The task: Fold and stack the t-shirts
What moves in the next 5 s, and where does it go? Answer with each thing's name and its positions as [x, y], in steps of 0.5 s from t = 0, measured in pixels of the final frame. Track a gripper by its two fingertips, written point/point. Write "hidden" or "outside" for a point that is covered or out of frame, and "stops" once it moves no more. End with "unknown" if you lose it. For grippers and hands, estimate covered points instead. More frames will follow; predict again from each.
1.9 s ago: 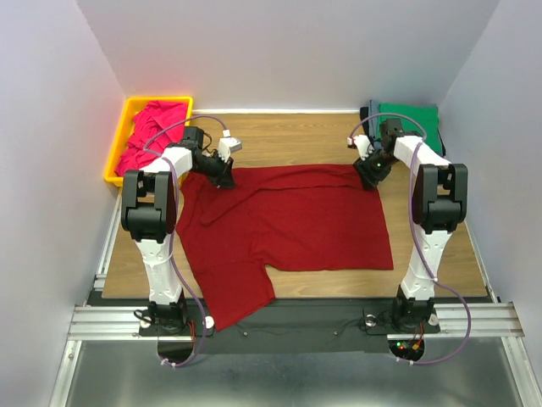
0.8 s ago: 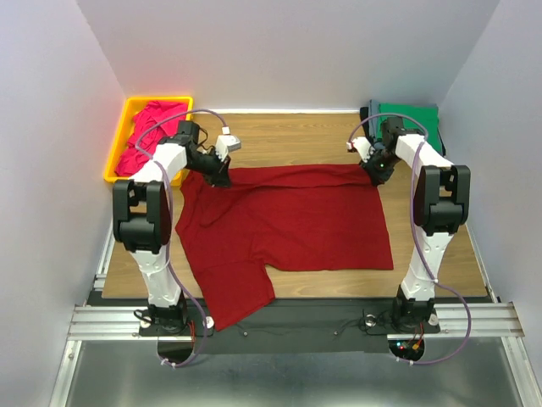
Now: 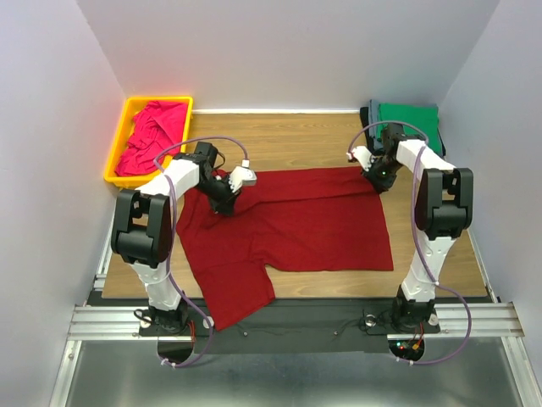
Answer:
robot's left gripper: [233, 214]/[233, 214] [212, 204]/[215, 211] [208, 211]/[213, 218] [198, 221]/[203, 227] [202, 223]/[206, 229] [203, 223]/[207, 228] [200, 212]/[200, 212] [194, 230]/[194, 230] [194, 201]/[197, 209] [207, 180]/[212, 184] [206, 179]/[210, 181]
robot's right gripper: [378, 193]/[378, 192] [369, 175]/[375, 166] [316, 179]/[320, 173] [267, 201]/[275, 198] [245, 213]/[255, 214] [238, 214]/[245, 216] [241, 215]/[241, 215] [247, 224]/[247, 224] [276, 196]/[283, 193] [347, 174]/[351, 172] [366, 170]/[370, 169]

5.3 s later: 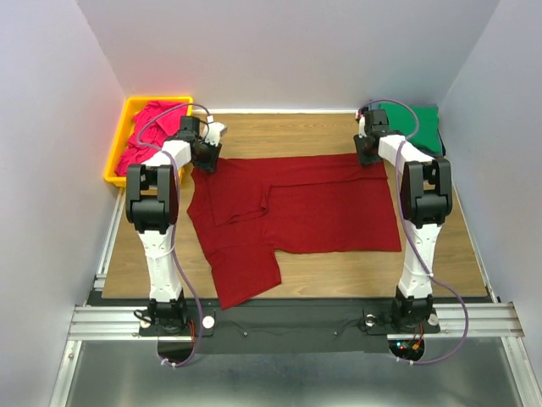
dark red t-shirt: [283, 214] [281, 211] [281, 211] [281, 211] [281, 211] [281, 211] [282, 213] [283, 209] [285, 200] [285, 195] [285, 195]
robot's left gripper: [211, 168]/[215, 170] [204, 152]/[222, 164] [187, 158]/[206, 182] [192, 226]/[200, 247] [204, 239]/[207, 258] [214, 247]/[215, 260] [210, 253]/[210, 253] [203, 241]/[203, 241] [204, 207]/[204, 207] [209, 188]/[209, 188] [205, 180]/[210, 189]
robot's right gripper: [366, 163]/[373, 161] [358, 166]/[382, 157] [371, 207]/[390, 187] [388, 253]/[392, 241] [390, 247]/[391, 245] [392, 244]/[392, 244] [395, 246]/[395, 246] [398, 234]/[398, 234] [392, 210]/[392, 210] [385, 190]/[385, 190] [380, 193]/[386, 179]

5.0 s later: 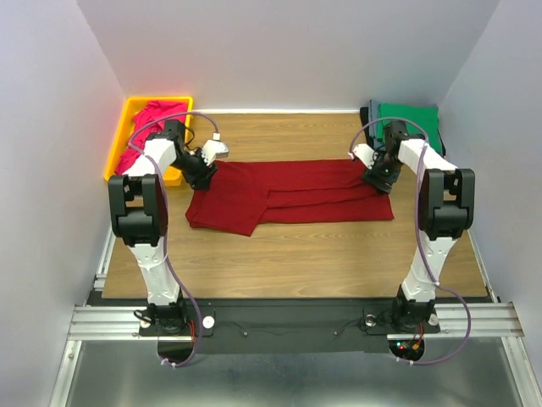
dark red t-shirt: [285, 195] [285, 195] [285, 199] [287, 212] stops
robot's left gripper: [205, 180]/[210, 189] [199, 193]/[205, 200] [200, 210]/[204, 214] [193, 228]/[200, 239] [204, 235]/[204, 254] [207, 228]/[207, 246] [198, 215]/[204, 232] [200, 226]/[204, 241] [204, 229]/[207, 245] [206, 228]/[209, 245] [211, 227]/[211, 227]
robot's right gripper: [380, 193]/[386, 179] [377, 201]/[382, 195] [376, 210]/[380, 206] [381, 235]/[389, 225] [322, 222]/[329, 214] [262, 254]/[269, 248] [245, 262]/[255, 256] [247, 259]/[247, 259] [248, 234]/[248, 234] [246, 225]/[246, 225] [249, 215]/[249, 215]

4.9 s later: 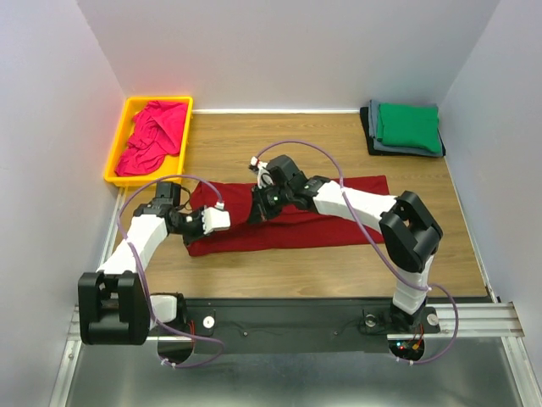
dark red t-shirt: [290, 215] [291, 215] [291, 215] [291, 215] [291, 215] [291, 215] [292, 213] [281, 214] [279, 214] [277, 207] [274, 200]
robot's left gripper: [210, 233]/[210, 234] [211, 204]/[211, 204] [213, 189]/[213, 189] [211, 184]/[213, 188] [206, 178]/[210, 183] [217, 202]/[222, 208] [220, 209]/[225, 213] [240, 144]/[246, 149] [239, 157]/[245, 160] [253, 161]/[258, 164] [257, 144]/[266, 150]
robot's right gripper: [248, 221]/[248, 221] [251, 202]/[251, 202] [256, 200]/[256, 200] [260, 194]/[262, 194] [272, 186]/[280, 185] [343, 188]/[350, 186] [364, 205]/[368, 204] [322, 246]/[324, 245] [323, 233]/[324, 232] [313, 245]/[314, 244] [306, 221]/[313, 216]

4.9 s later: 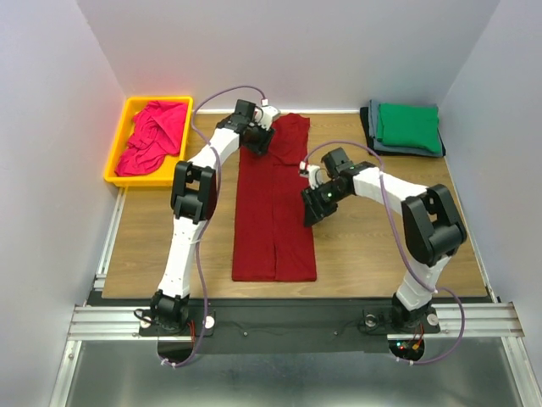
dark red t-shirt: [274, 200] [274, 200] [274, 199] [274, 199] [274, 199] [274, 200] [274, 201] [275, 200] [276, 193] [276, 185] [275, 179]
robot's left gripper: [258, 145]/[266, 151] [230, 145]/[242, 163] [225, 246]/[224, 267] [231, 253]/[225, 274] [235, 268]/[227, 283] [246, 272]/[238, 283] [246, 273]/[246, 273] [252, 273]/[252, 273] [248, 240]/[248, 240] [248, 205]/[248, 205] [248, 184]/[248, 184]
robot's right gripper: [305, 225]/[312, 221] [311, 219]/[317, 211] [314, 281]/[312, 267] [308, 284]/[306, 271] [303, 274]/[303, 274] [302, 275]/[302, 275] [305, 276]/[305, 276] [308, 283]/[308, 283] [308, 242]/[308, 242] [308, 207]/[308, 207] [306, 190]/[306, 190]

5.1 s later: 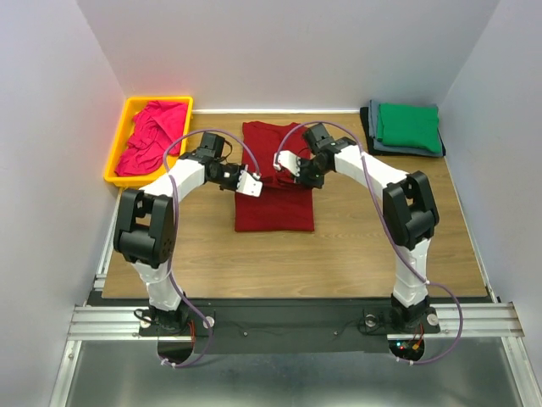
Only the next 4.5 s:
dark red t-shirt: [275, 178] [275, 177] [275, 177] [275, 177] [275, 178] [282, 203] [286, 220] [287, 225] [287, 227] [284, 255]
robot's left gripper: [248, 182]/[248, 182] [246, 166]/[245, 175] [239, 193]/[238, 209] [248, 214]/[246, 231] [247, 229]/[247, 229] [250, 234]/[250, 234] [249, 245]/[249, 245] [254, 199]/[254, 199] [254, 211]/[254, 211] [251, 223]/[248, 235]
robot's right gripper: [306, 187]/[306, 187] [305, 183]/[308, 170] [308, 210]/[311, 198] [305, 233]/[307, 223] [308, 226]/[308, 226] [323, 236]/[323, 236] [326, 231]/[326, 231] [326, 201]/[326, 201] [319, 212]/[319, 212] [317, 221]/[319, 214]

